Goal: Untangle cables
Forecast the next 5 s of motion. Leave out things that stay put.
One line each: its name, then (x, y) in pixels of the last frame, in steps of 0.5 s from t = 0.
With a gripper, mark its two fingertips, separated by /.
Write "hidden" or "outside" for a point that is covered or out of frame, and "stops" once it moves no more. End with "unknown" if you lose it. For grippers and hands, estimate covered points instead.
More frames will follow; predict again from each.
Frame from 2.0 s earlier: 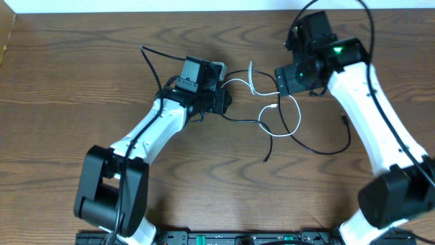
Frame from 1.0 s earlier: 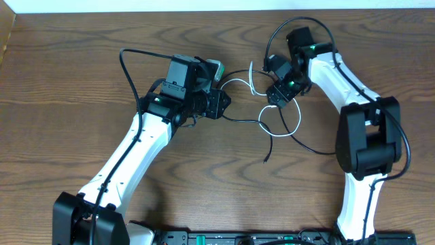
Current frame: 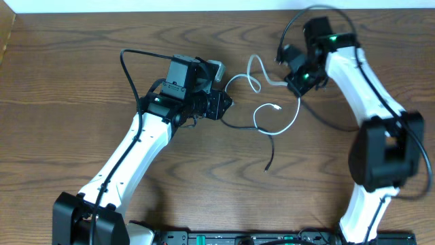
white cable: (265, 94) (274, 98) (276, 99) (277, 98) (277, 97) (277, 97) (277, 97) (277, 97) (283, 85) (314, 76) (310, 93)
black cable: (287, 112) (292, 108) (293, 107) (293, 107) (293, 107) (293, 107) (293, 107) (295, 107) (297, 106) (303, 104) (304, 105)
robot's left gripper: (221, 98)/(231, 101) (223, 99)/(234, 103) (223, 100)/(233, 104) (223, 100)/(233, 104) (223, 100)/(233, 104) (223, 100)/(233, 104) (223, 101)/(233, 105) (222, 103)/(233, 106) (222, 103)/(233, 106) (222, 108)/(232, 112) (223, 109)/(233, 113)
robot's right gripper: (291, 86)/(291, 86) (299, 77)/(299, 77) (287, 90)/(301, 82) (278, 107)/(289, 101) (276, 104)/(286, 97) (277, 94)/(291, 82) (274, 100)/(288, 89) (292, 101)/(297, 98) (304, 86)/(304, 86) (330, 56)/(330, 56) (308, 85)/(308, 85)

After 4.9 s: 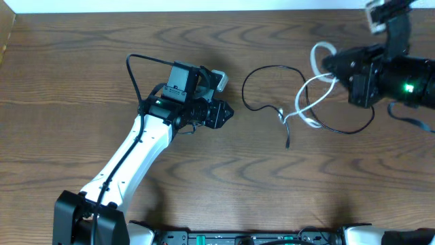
white cable: (313, 87) (299, 115) (337, 103) (365, 83) (400, 83) (430, 88) hidden hidden (432, 101) stops
black cable: (306, 103) (299, 114) stops
robot's right gripper: (320, 67)/(320, 67) (317, 91)/(317, 91) (341, 66)/(341, 66) (406, 42)/(406, 42) outside outside outside outside outside outside (384, 37)/(420, 49)

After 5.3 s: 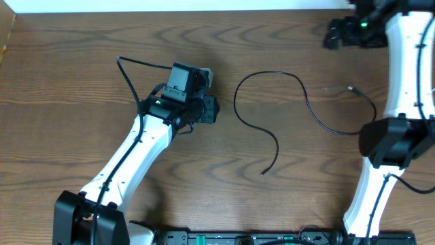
black cable: (298, 115) (298, 115) (298, 115) (298, 115) (298, 115) (296, 116) (301, 88) (334, 56) (381, 34) (397, 57) (413, 78)
robot's left gripper: (207, 107)/(219, 108) (200, 99)/(213, 101) (194, 98)/(207, 101) (194, 99)/(206, 101) (193, 99)/(206, 101) (193, 100)/(206, 102) (194, 103)/(207, 105) (202, 102)/(215, 105) (211, 95)/(223, 98) (229, 101)/(240, 106) (238, 100)/(250, 106)
robot's right gripper: (323, 45)/(356, 43) (307, 55)/(340, 50) (292, 74)/(324, 67) (290, 85)/(319, 75) (288, 90)/(310, 84) (296, 88)/(296, 88) (315, 40)/(315, 40) (388, 14)/(388, 14) outside outside outside

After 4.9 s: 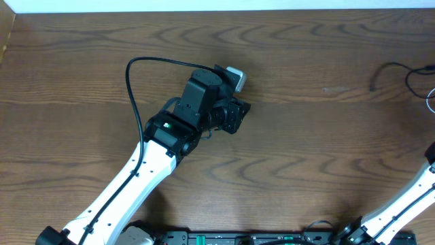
black cable: (412, 78) (422, 83) (432, 97) (428, 90) (428, 85) (427, 82) (426, 90) (423, 100) stops
robot's left gripper: (238, 100)/(250, 106) (238, 100)/(250, 106) (239, 100)/(250, 106) (246, 105)/(257, 112) (246, 105)/(257, 112) (246, 105)/(257, 112) (246, 105)/(257, 112) (242, 106)/(253, 113) (202, 91)/(215, 96) (185, 95)/(205, 101) (178, 97)/(211, 108)

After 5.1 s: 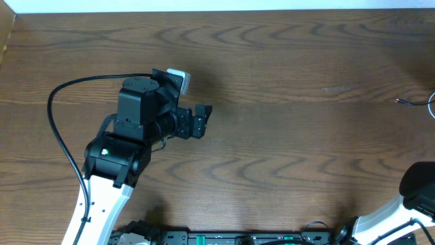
robot's left gripper: (178, 98)/(211, 108) (177, 100)/(211, 110) (172, 100)/(207, 110) (155, 104)/(193, 114) (145, 115)/(185, 124) (135, 127)/(175, 134) (125, 130)/(166, 135) (108, 140)/(151, 140) (89, 146)/(134, 139) (120, 136)/(160, 138) (118, 138)/(157, 139)
robot's right gripper: outside outside outside outside (417, 105)/outside (397, 102)/outside (387, 84)/(427, 101) (346, 78)/(389, 86) (364, 87)/(409, 100) (349, 108)/(392, 117) (339, 108)/(382, 114)

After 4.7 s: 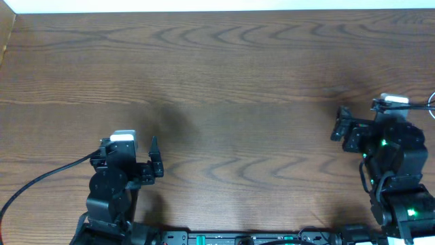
robot's left gripper: (116, 139)/(154, 139) (121, 137)/(159, 140) (121, 141)/(161, 144) (124, 155)/(162, 158) (124, 155)/(162, 158) (124, 155)/(162, 158) (117, 161)/(157, 163) (109, 171)/(150, 171) (105, 179)/(146, 177) (106, 177)/(147, 175) (113, 153)/(151, 151)
robot's right gripper: (338, 108)/(381, 113) (340, 108)/(383, 114) (339, 115)/(382, 122) stops

